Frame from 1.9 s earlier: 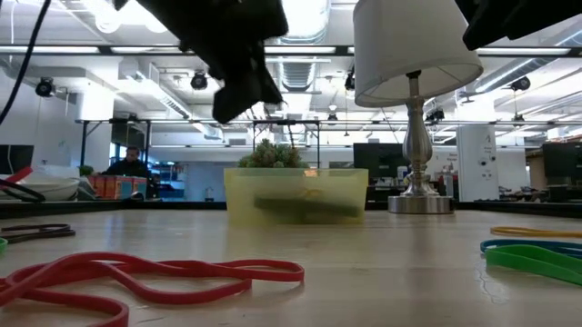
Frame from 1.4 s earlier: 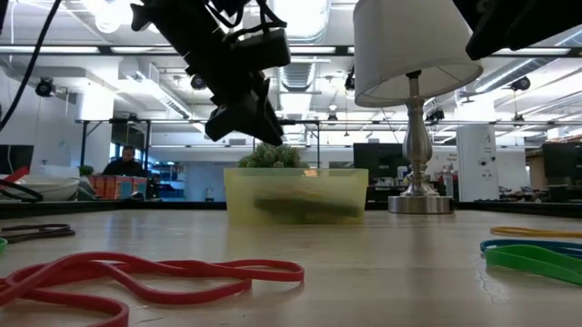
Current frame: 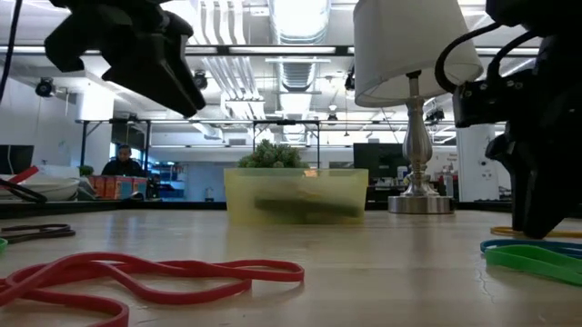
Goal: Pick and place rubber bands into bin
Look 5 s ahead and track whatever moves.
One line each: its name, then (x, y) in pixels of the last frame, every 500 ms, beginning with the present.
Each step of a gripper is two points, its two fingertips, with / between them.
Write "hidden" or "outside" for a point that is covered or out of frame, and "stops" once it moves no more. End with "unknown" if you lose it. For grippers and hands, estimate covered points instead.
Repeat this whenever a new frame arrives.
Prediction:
yellow rubber band: (540, 233) (536, 232) (505, 211) (397, 169) (338, 107) (336, 122) (323, 147) (315, 169) (313, 183) (310, 192) (309, 198)
robot's left gripper: (201, 107)/(194, 113) (200, 106)/(192, 112) (200, 106)/(192, 112) (198, 106)/(190, 113) (194, 113)/(185, 120) (165, 105)/(156, 109) (161, 107)/(152, 110) (160, 108)/(152, 111) (159, 110)/(151, 114) (159, 110)/(151, 114) (101, 164)/(84, 166)
robot's right gripper: (542, 258)/(531, 252) (529, 252)/(529, 252) (438, 176)/(438, 176) (370, 109)/(370, 109) (347, 60)/(347, 60) (343, 76)/(343, 76) (322, 97)/(322, 97) (311, 129)/(311, 129) (307, 142)/(307, 142) (302, 158)/(302, 152) (319, 100)/(318, 92)

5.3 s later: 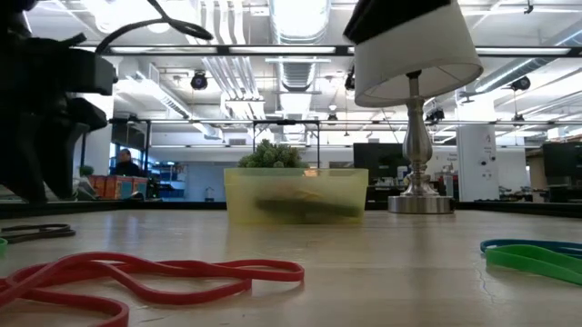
dark rubber band: (33, 233) (33, 233) (35, 233) (113, 183) (190, 132) (248, 133) (272, 162) (277, 200) stops
robot's left gripper: (61, 196)/(38, 201) (45, 224)/(22, 230) (33, 263)/(24, 266) (114, 218)/(114, 218) (197, 113)/(197, 113) (248, 108)/(248, 108) (268, 137)/(268, 137) (269, 135)/(268, 144) (244, 135)/(238, 144) (199, 109)/(187, 110) (192, 101)/(178, 101)
robot's right gripper: (352, 43)/(348, 41) outside outside (466, 26)/(455, 28) (463, 32)/(454, 35) (459, 22)/(450, 26) (458, 20)/(450, 26) (468, 52)/(460, 56) (536, 170)/(524, 169) (549, 203)/(518, 201) (545, 266)/(506, 256)

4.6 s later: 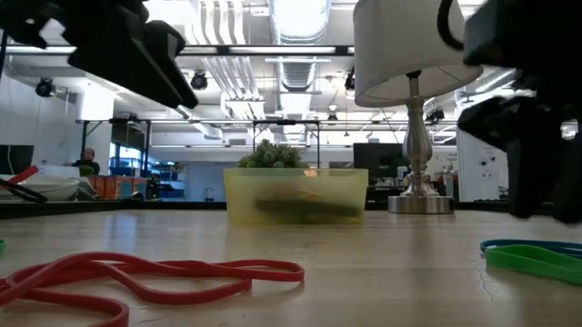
blue rubber band: (537, 249) (536, 249) (517, 238) (425, 177) (347, 96) (322, 169) (316, 197) (315, 202) stops
robot's left gripper: (195, 105)/(181, 104) (192, 102)/(178, 102) (190, 106)/(176, 107) (188, 111)/(173, 113) (184, 117)/(169, 119) (184, 117)/(169, 119) (182, 120)/(167, 122) (90, 171)/(48, 166) (16, 231)/outside (2, 243)/outside outside
robot's right gripper: (557, 219)/(519, 216) (537, 269)/(503, 259) (497, 256)/(497, 256) (379, 143)/(379, 143) (326, 69)/(326, 69) (319, 146)/(319, 146) (319, 172)/(319, 169) (326, 134)/(321, 132) (384, 66)/(368, 70) (419, 75)/(404, 78) (426, 97)/(416, 98)

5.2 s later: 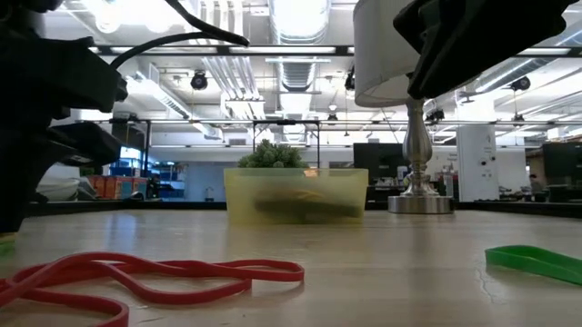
yellow rubber band: (4, 237) hidden (10, 223) (15, 228) (11, 231) (22, 225) (43, 212) (148, 136) (206, 98) (246, 113) (272, 135)
green rubber band: (4, 247) hidden (11, 235) (19, 238) (21, 239) (23, 239) (24, 238) stops
robot's left gripper: outside outside (32, 222)/(32, 222) (29, 231)/(17, 234) (11, 237)/outside (13, 238)/(13, 239) (64, 208)/(64, 208) (156, 114)/(156, 114) (219, 52)/(219, 52) (269, 66)/(269, 66) (278, 106)/(278, 106)

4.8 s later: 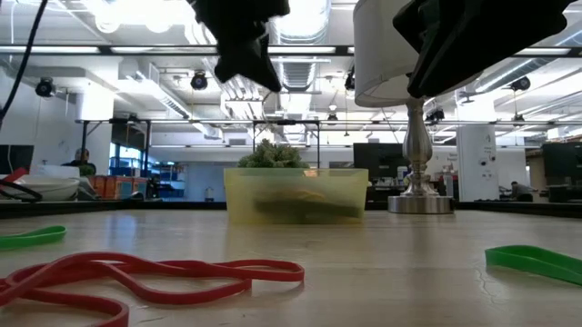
yellow rubber band: (270, 129) (276, 145) (282, 175) (285, 195) stops
robot's left gripper: (276, 88)/(276, 88) (275, 121)/(275, 121) (278, 122)/(277, 125) (268, 107)/(268, 112) (279, 95)/(276, 101) (255, 98)/(247, 104) (228, 55)/(214, 59) stops
robot's right gripper: (424, 94)/(415, 95) (424, 94)/(415, 96) (424, 94)/(415, 96) (428, 104)/(420, 106) (420, 116)/(412, 116) outside outside outside outside outside outside

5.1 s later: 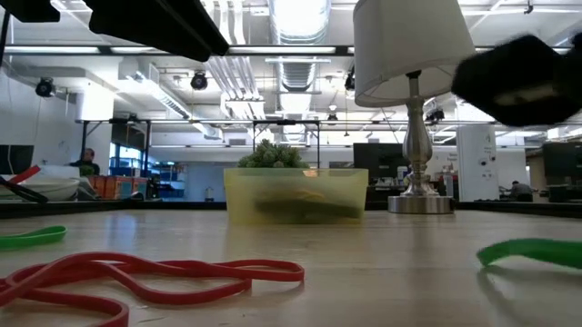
green rubber band: (537, 253) (451, 138) (357, 91) (312, 132) (309, 178) (309, 197) stops
green rubber band: (28, 238) (28, 238) (28, 238) (28, 238) (28, 238) (28, 238) (28, 238) (28, 238) (77, 215) (138, 187) (199, 158)
robot's left gripper: (224, 53)/(211, 58) (224, 53)/(211, 58) (223, 55)/(210, 59) (193, 93)/(179, 98) (170, 113)/(159, 118) (156, 119)/(147, 123) (112, 153)/(90, 153) (81, 212)/(54, 218) (69, 237)/(44, 243) (56, 243)/(56, 243) (205, 139)/(205, 139)
robot's right gripper: outside (486, 111)/(486, 111) (337, 58)/(337, 58) (303, 129)/(303, 129) (313, 171)/(313, 170) (321, 142)/(320, 139) (403, 82)/(391, 85) (558, 71)/(528, 73) outside/(563, 53) outside/(566, 55) (566, 56)/(548, 57)

